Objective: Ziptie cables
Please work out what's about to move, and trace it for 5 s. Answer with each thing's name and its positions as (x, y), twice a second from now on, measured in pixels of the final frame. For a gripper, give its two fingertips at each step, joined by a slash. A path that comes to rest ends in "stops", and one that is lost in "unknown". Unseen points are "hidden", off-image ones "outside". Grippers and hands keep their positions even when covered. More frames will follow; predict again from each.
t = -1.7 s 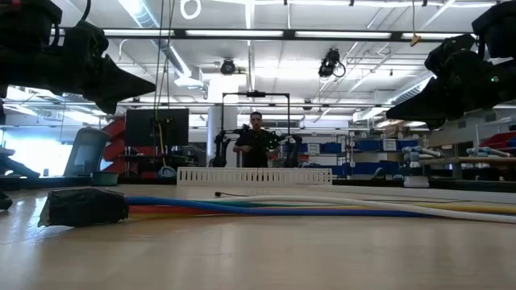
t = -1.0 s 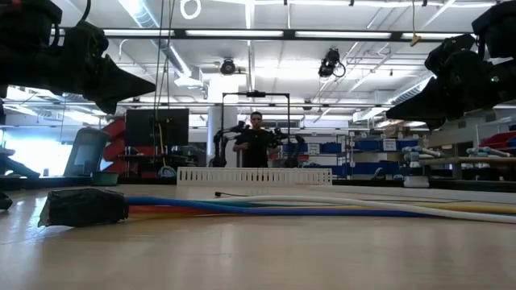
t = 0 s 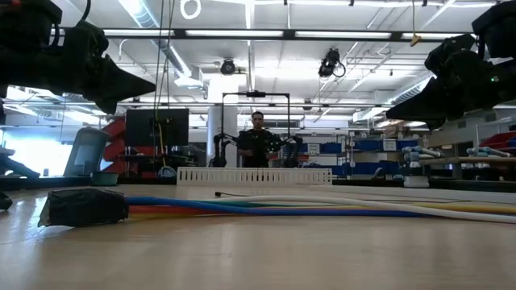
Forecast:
robot's left gripper: (155, 89)/(155, 88) (156, 85)/(156, 84) (169, 90)/(169, 90) (186, 110)/(186, 110) (198, 117)/(198, 117) (201, 119)/(201, 119) (206, 131)/(208, 129) (213, 133)/(214, 132) (235, 116)/(236, 114) (223, 171)/(222, 171) (213, 175)/(213, 175)
robot's right gripper: (387, 113)/(387, 113) (387, 113)/(387, 113) (387, 113)/(387, 113) (387, 113)/(387, 113) (387, 113)/(387, 113) (387, 113)/(387, 113) (382, 92)/(382, 92) (368, 115)/(368, 115) (352, 121)/(352, 121) (347, 132)/(347, 132) (277, 153)/(278, 154)

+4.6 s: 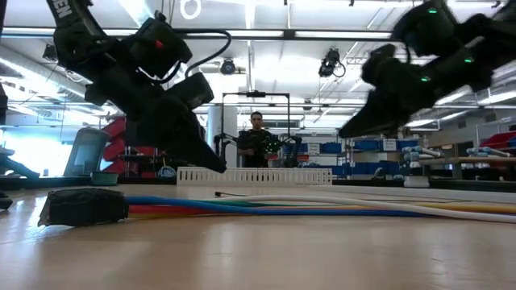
black zip tie: (335, 199) (335, 199) (335, 199) (329, 199) (326, 199) stops
robot's left gripper: (224, 170)/(223, 170) (207, 174)/(207, 173) (191, 171)/(191, 169) (192, 170)/(192, 168) (192, 170)/(192, 168) (192, 170)/(192, 168) (193, 169)/(193, 166) (193, 169)/(193, 166) (193, 169)/(193, 166) (193, 169)/(193, 167) (191, 172)/(191, 170)
robot's right gripper: (335, 133)/(335, 133) (264, 155)/(265, 156) (230, 181)/(232, 182) (228, 196)/(230, 197) (213, 177)/(215, 178) (219, 184)/(221, 185) (229, 193)/(230, 193) (242, 198)/(243, 198) (234, 156)/(236, 157) (219, 184)/(224, 184) (231, 194)/(233, 194)

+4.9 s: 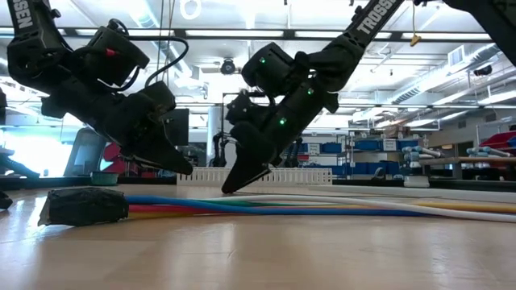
black zip tie: (327, 197) (316, 196) (305, 195) (299, 194) (299, 194) (297, 165) (319, 136) (326, 126) (328, 121) (327, 118) (321, 119)
robot's left gripper: (191, 173)/(190, 171) (199, 159)/(199, 156) (213, 131)/(214, 128) (210, 140)/(210, 138) (192, 153)/(192, 151) (182, 150)/(182, 146) (216, 121)/(217, 118) (276, 114)/(278, 112) (281, 86)/(283, 83) (288, 73)/(291, 68) (292, 69)/(292, 69)
robot's right gripper: (229, 193)/(232, 193) (217, 168)/(217, 168) (240, 115)/(240, 115) (218, 164)/(218, 164) (205, 199)/(209, 198) (200, 149)/(200, 149) (243, 96)/(243, 96) (259, 75)/(259, 75) (266, 55)/(266, 55) (262, 44)/(262, 44) (262, 45)/(262, 45)

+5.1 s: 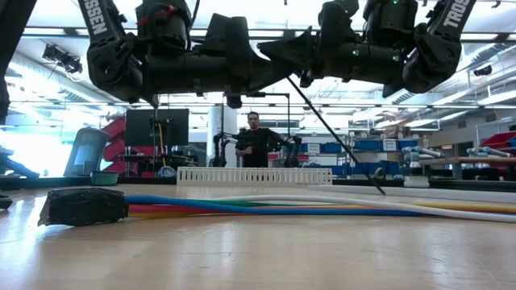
black zip tie: (320, 119) (322, 135) (307, 150) (283, 152) (278, 156) (275, 166) stops
robot's left gripper: (292, 71)/(292, 71) (290, 83)/(290, 82) (289, 100)/(289, 100) (267, 105)/(267, 105) (267, 108)/(267, 108) (269, 140)/(268, 140) (268, 141)/(268, 141) (268, 141)/(268, 141) (270, 136)/(270, 136) stops
robot's right gripper: (262, 46)/(262, 46) (262, 47)/(262, 50) (264, 55)/(263, 60) (270, 81)/(268, 86) (269, 90)/(267, 94) (277, 136)/(277, 138) (279, 143)/(279, 145) (279, 143)/(279, 145) (279, 143)/(279, 145) (279, 143)/(279, 145) (277, 139)/(277, 142)

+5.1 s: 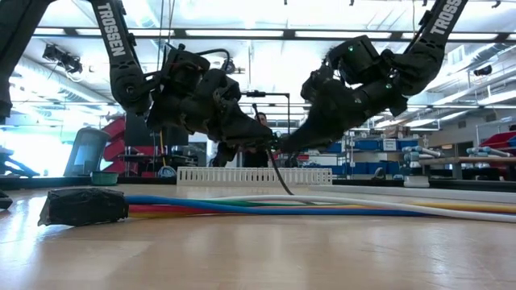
black zip tie: (275, 165) (268, 167) (266, 166) (263, 165) (264, 164) (268, 156) (266, 148) (263, 143) (259, 121) (259, 116) (260, 111)
robot's left gripper: (271, 133)/(271, 133) (266, 140)/(266, 140) (262, 148)/(262, 148) (256, 144)/(256, 144) (260, 129)/(260, 129) (262, 128)/(262, 128) (259, 131)/(259, 131) (258, 133)/(258, 133) (267, 136)/(267, 136) (274, 136)/(274, 136) (277, 124)/(277, 124)
robot's right gripper: (283, 146)/(282, 149) (290, 152)/(289, 155) (311, 121)/(311, 120) (287, 148)/(286, 147) (260, 155)/(256, 144) (261, 166)/(256, 157) (263, 170)/(259, 161) (263, 167)/(263, 167) (251, 152)/(251, 152) (253, 144)/(253, 144) (254, 141)/(254, 141)

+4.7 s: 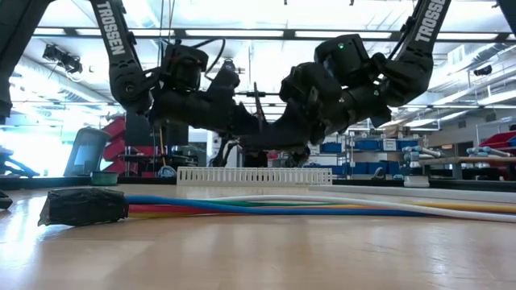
black zip tie: (260, 112) (260, 110) (258, 112) (258, 113) (259, 115) (259, 117) (261, 120) (259, 124) (256, 126) (256, 132) (256, 134)
robot's left gripper: (276, 128)/(276, 128) (277, 124)/(277, 124) (270, 130)/(270, 130) (271, 127)/(271, 127) (271, 129)/(271, 129) (272, 128)/(272, 128) (277, 134)/(277, 134) (269, 146)/(269, 146) (267, 143)/(267, 143) (263, 147)/(263, 147) (256, 148)/(256, 148)
robot's right gripper: (254, 142)/(254, 142) (254, 140)/(254, 140) (253, 141)/(253, 141) (255, 143)/(255, 143) (256, 145)/(256, 145) (257, 145)/(257, 145) (256, 143)/(256, 143) (254, 144)/(254, 144) (254, 134)/(254, 134) (269, 159)/(269, 159) (271, 159)/(271, 159)

